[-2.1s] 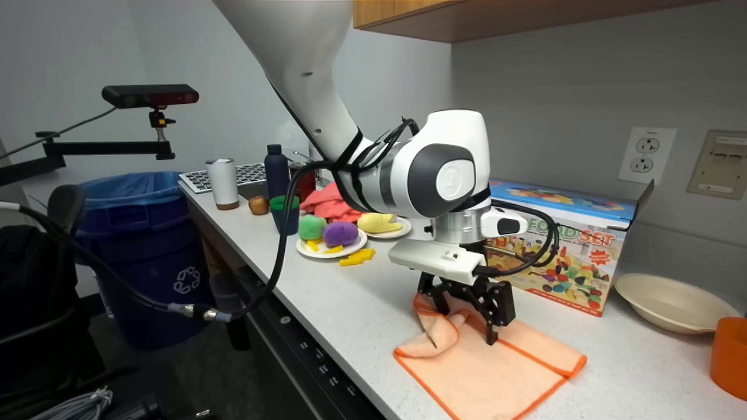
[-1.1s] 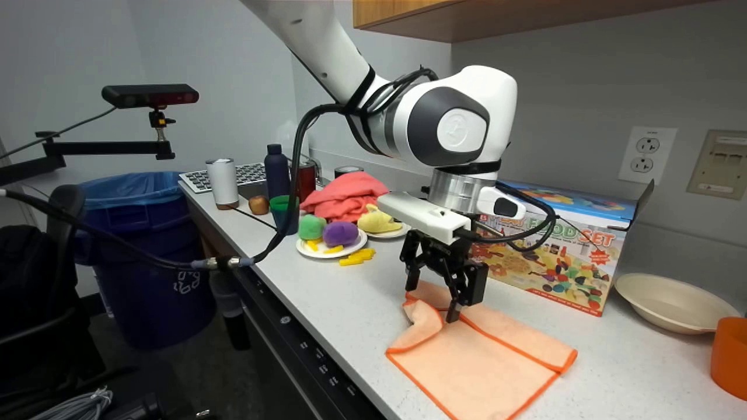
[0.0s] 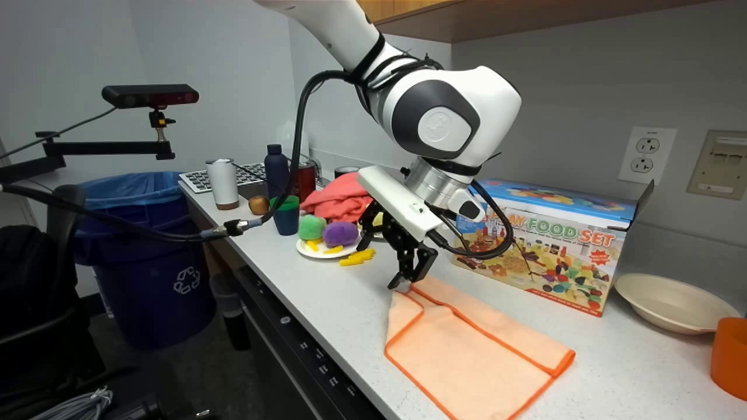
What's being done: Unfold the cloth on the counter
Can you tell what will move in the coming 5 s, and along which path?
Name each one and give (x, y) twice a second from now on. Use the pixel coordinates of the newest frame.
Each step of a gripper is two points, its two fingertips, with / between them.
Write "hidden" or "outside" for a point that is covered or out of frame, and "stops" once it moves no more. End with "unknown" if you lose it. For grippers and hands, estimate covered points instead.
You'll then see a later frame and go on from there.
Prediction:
gripper: (391, 289)/(362, 254) (414, 301)/(377, 269) (431, 335)/(389, 307) (429, 330)/(387, 303) (416, 317)/(374, 288) (420, 327)/(377, 299) (412, 338)/(368, 309) (406, 324)/(364, 296) (392, 304)/(351, 275) (380, 305)/(339, 274) (345, 304)/(306, 271)

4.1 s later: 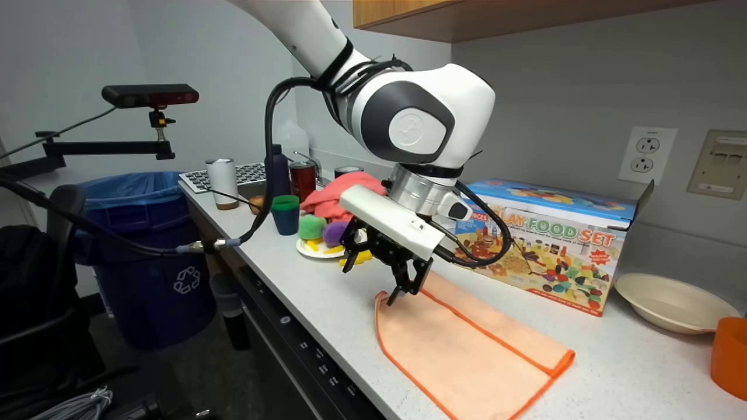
gripper: (389, 304)/(348, 274) (369, 304)/(329, 272) (347, 304)/(308, 270) (401, 296)/(358, 272) (431, 297)/(390, 281) (430, 313)/(393, 291) (437, 317)/(404, 290) (449, 316)/(417, 289) (469, 316)/(437, 290) (479, 312)/(452, 286) (496, 295)/(472, 271)

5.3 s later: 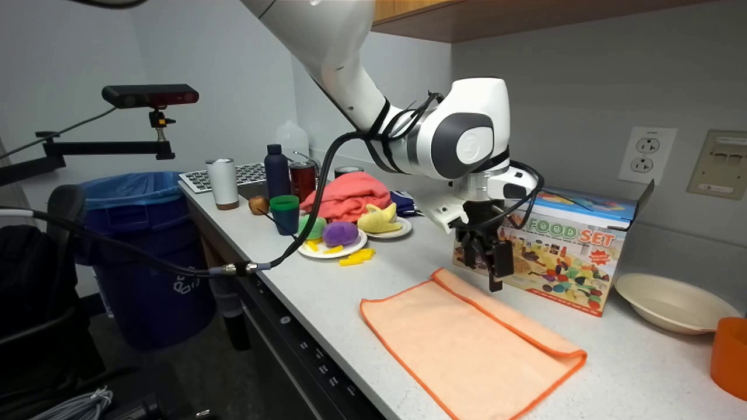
peach cloth with orange trim: (473, 342) (473, 342) (473, 342) (473, 342) (474, 342) (477, 341) (483, 339) (492, 334) (501, 335) (474, 357) (449, 372)
gripper: (495, 290)/(471, 267) (487, 293)/(459, 269) (487, 294)/(458, 270) (485, 305)/(457, 280) (479, 323)/(451, 296) (486, 322)/(458, 296) (497, 321)/(468, 295) (517, 317)/(486, 291) (533, 319)/(501, 293) (508, 342)/(476, 313) (482, 355)/(449, 323)

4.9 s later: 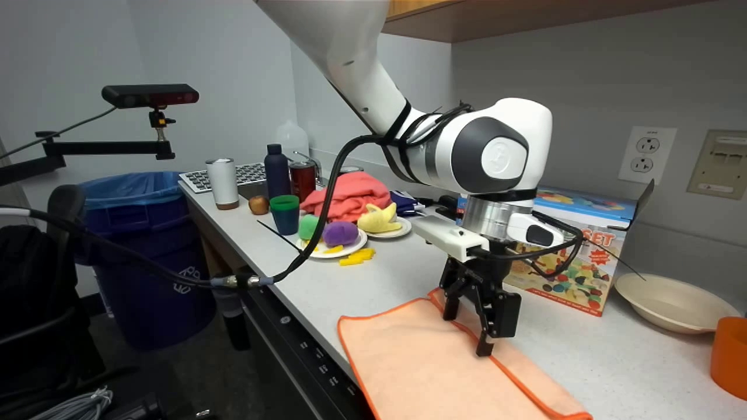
peach cloth with orange trim: (449, 372) (447, 372) (447, 372) (447, 372) (447, 372) (451, 372) (457, 371) (463, 370) (477, 370) stops
gripper: (483, 356)/(450, 323) (476, 356)/(443, 323) (473, 362)/(440, 328) (483, 357)/(449, 323) (478, 350)/(444, 318) (458, 339)/(426, 310) (465, 327)/(435, 299) (515, 312)/(479, 288) (565, 309)/(519, 290) (552, 321)/(505, 300) (530, 302)/(480, 273)

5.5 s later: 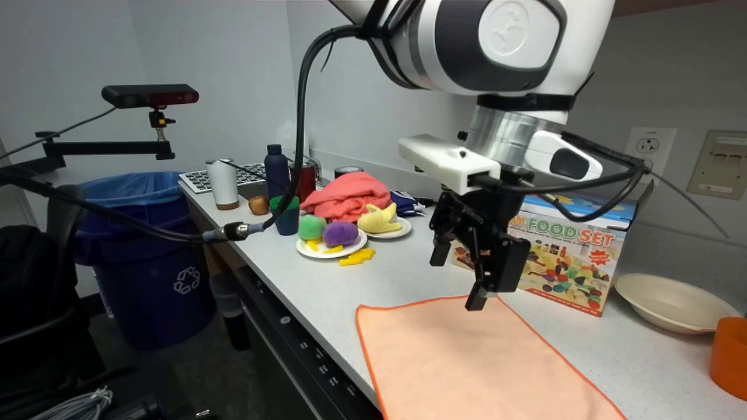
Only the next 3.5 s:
peach cloth with orange trim: (479, 370) (479, 371) (474, 370) (460, 367) (451, 365) (456, 363) stops
gripper: (473, 311)/(438, 270) (487, 356)/(455, 314) (510, 377)/(477, 334) (489, 373)/(450, 333) (487, 365)/(440, 333) (494, 351)/(445, 318) (496, 315)/(442, 277) (478, 291)/(429, 250)

